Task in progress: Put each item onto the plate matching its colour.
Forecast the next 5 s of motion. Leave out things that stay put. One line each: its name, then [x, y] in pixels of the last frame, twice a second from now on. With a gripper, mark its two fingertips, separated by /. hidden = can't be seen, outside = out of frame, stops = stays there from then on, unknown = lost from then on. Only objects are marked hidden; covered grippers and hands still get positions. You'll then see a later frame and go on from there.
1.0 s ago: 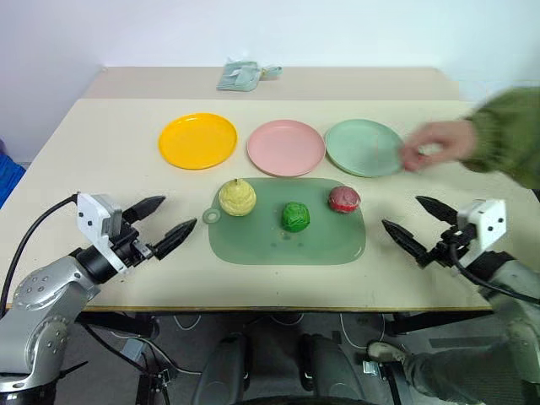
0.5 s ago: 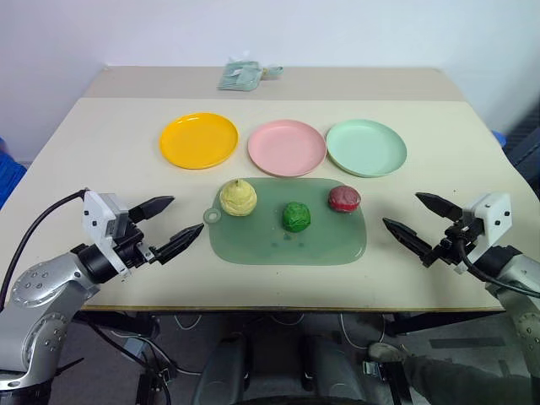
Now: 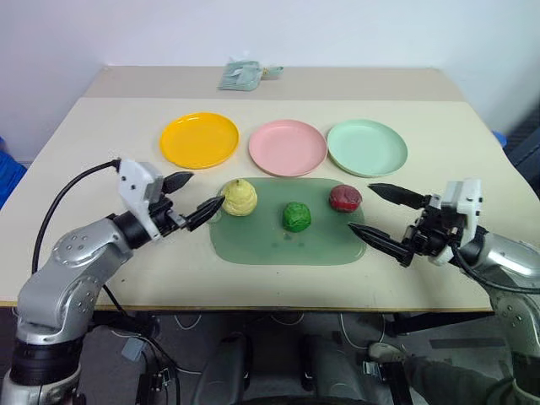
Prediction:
yellow pear: [238, 197] [238, 197] [235, 194] [192, 132] [184, 136] [183, 141] [180, 142] stops
green cabbage: [296, 217] [296, 217] [296, 217] [296, 217] [296, 217] [296, 217] [293, 217] [302, 161] [327, 131] [343, 149] [341, 150]
left gripper: [193, 173]/[225, 197] [223, 179]/[253, 197] [223, 180]/[254, 194] [181, 122]/[209, 128] [166, 111]/[199, 110] [178, 163]/[197, 193] [185, 178]/[198, 221] [187, 174]/[204, 215] [196, 172]/[218, 213] [208, 175]/[232, 217] [224, 189]/[238, 234]
right gripper: [367, 186]/[348, 223] [348, 192]/[334, 236] [339, 191]/[324, 237] [337, 180]/[320, 225] [326, 166]/[307, 208] [306, 180]/[288, 214] [299, 198]/[281, 228] [304, 153]/[288, 173] [328, 121]/[311, 133] [346, 137]/[330, 148] [351, 164]/[333, 185]

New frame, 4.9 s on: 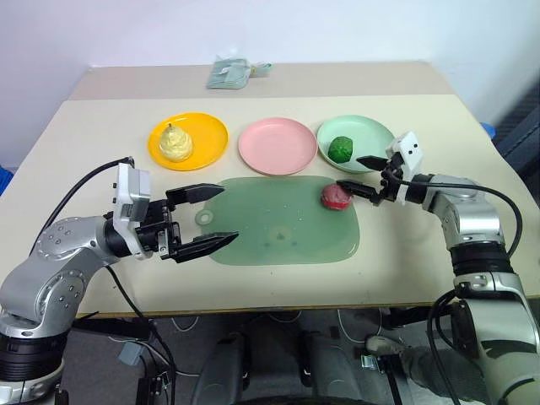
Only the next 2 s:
red round fruit: [336, 197] [337, 200] [318, 185] [300, 169] [286, 160]
left gripper: [225, 187]/[239, 233] [220, 194]/[235, 239] [207, 183]/[230, 220] [194, 172]/[226, 202] [187, 173]/[222, 199]
right gripper: [355, 159]/[336, 181] [334, 185]/[321, 201] [328, 156]/[311, 177] [322, 127]/[302, 153] [336, 132]/[313, 161]

